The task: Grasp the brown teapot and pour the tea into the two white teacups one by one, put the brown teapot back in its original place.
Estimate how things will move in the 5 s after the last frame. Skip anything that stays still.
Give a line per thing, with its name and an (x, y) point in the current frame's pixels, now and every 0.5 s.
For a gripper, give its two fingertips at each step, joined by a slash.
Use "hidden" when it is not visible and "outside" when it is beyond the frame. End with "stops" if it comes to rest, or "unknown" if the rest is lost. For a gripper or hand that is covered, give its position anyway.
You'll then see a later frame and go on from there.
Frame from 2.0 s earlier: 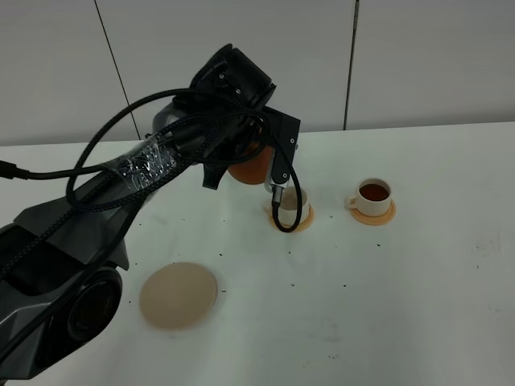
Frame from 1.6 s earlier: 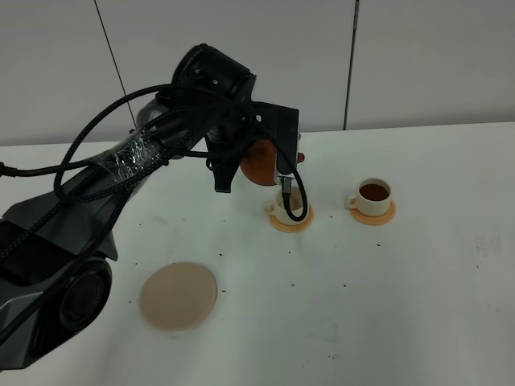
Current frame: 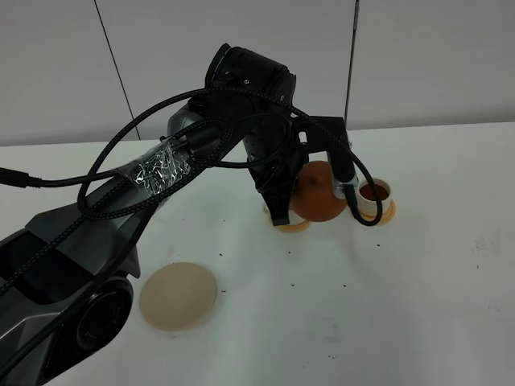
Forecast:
brown teapot: (319, 191) (321, 190) (327, 206) (328, 206) (321, 184) (274, 149) (238, 147) (223, 163) (214, 175) (228, 172) (242, 168)
black robot gripper: (287, 199)/(283, 194) (292, 199)/(288, 194) (299, 216)/(295, 211) (301, 216)/(296, 212) (293, 193)/(288, 189) (244, 158)/(239, 153) (208, 155)/(203, 150) (193, 169)/(189, 163) (185, 178)/(182, 173) (198, 173)/(195, 168) (211, 169)/(208, 163)

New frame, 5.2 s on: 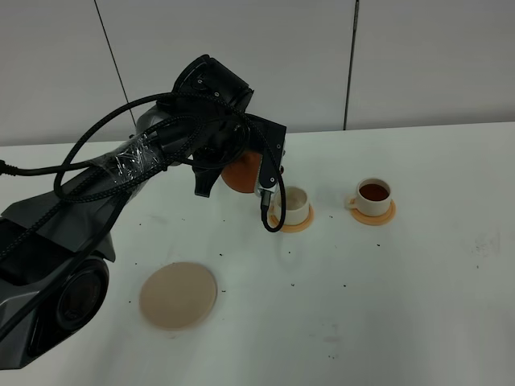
brown teapot: (246, 167) (244, 170) (251, 169) (257, 167) (255, 167) (251, 167) (253, 168) (258, 168) (261, 165) (268, 169) (270, 169)
black robot gripper: (215, 167)/(212, 162) (214, 167)/(211, 162) (222, 163)/(219, 158) (230, 157)/(228, 151) (230, 153)/(227, 148) (226, 152)/(224, 146) (229, 151)/(227, 146) (235, 150)/(232, 145) (239, 145)/(237, 140) (247, 147)/(244, 141) (249, 146)/(246, 141)

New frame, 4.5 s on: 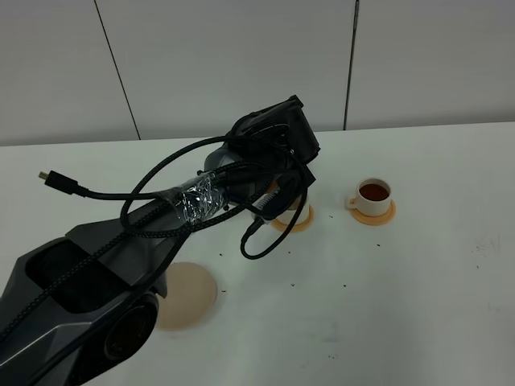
black robot gripper: (247, 147)/(245, 142) (249, 146)/(246, 141) (250, 146)/(248, 140) (250, 146)/(248, 140) (250, 144)/(248, 138) (250, 141)/(248, 135) (251, 138)/(248, 132) (251, 136)/(249, 130) stops

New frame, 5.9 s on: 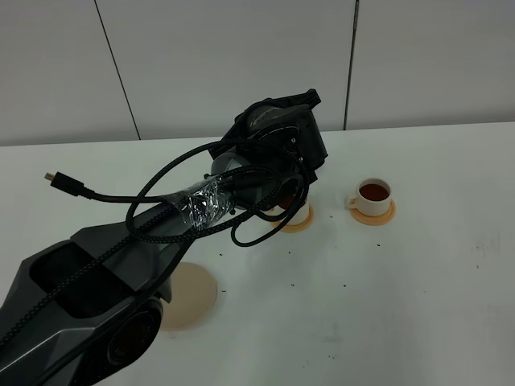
black robot gripper: (255, 133)/(253, 127) (255, 133)/(253, 127) (255, 132)/(253, 126) (257, 130)/(255, 124) (262, 128)/(259, 122) (262, 128)/(260, 123) (263, 128)/(261, 122) (264, 127)/(261, 121) stops

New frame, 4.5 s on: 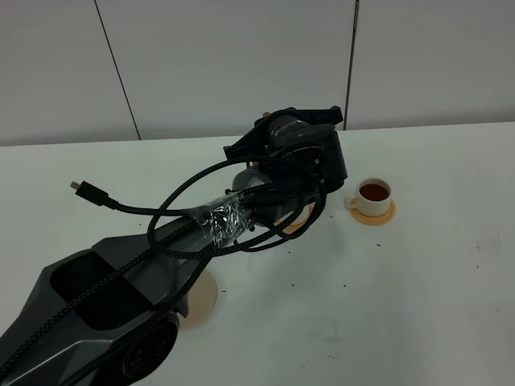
brown teapot: (282, 162) (281, 163) (275, 164) (268, 165) (259, 169) (243, 182) (230, 193) (229, 196) (228, 199) (230, 195) (240, 173)
black robot gripper: (268, 126)/(266, 121) (267, 129)/(264, 123) (257, 137)/(254, 131) (247, 145)/(244, 139) (235, 157)/(232, 151) (216, 180)/(213, 174) (202, 198)/(199, 192) (201, 201)/(198, 196) (200, 205)/(197, 199) (202, 201)/(199, 196) (208, 183)/(204, 178)

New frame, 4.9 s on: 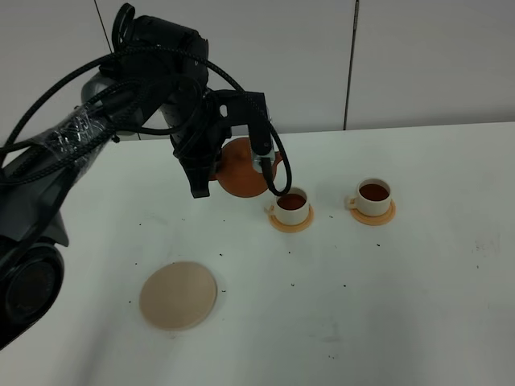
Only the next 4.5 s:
brown teapot: (245, 167) (212, 206) (171, 281) (173, 283) (178, 291) (181, 292) (180, 292) (176, 294) stops
black robot gripper: (214, 176)/(211, 170) (174, 222)/(169, 217) (149, 310)/(141, 307) (158, 317)/(149, 314) (166, 324)/(156, 322) (170, 325)/(160, 323) (168, 325)/(158, 324) (163, 327)/(154, 326) (162, 329)/(148, 327) (163, 331)/(140, 329)

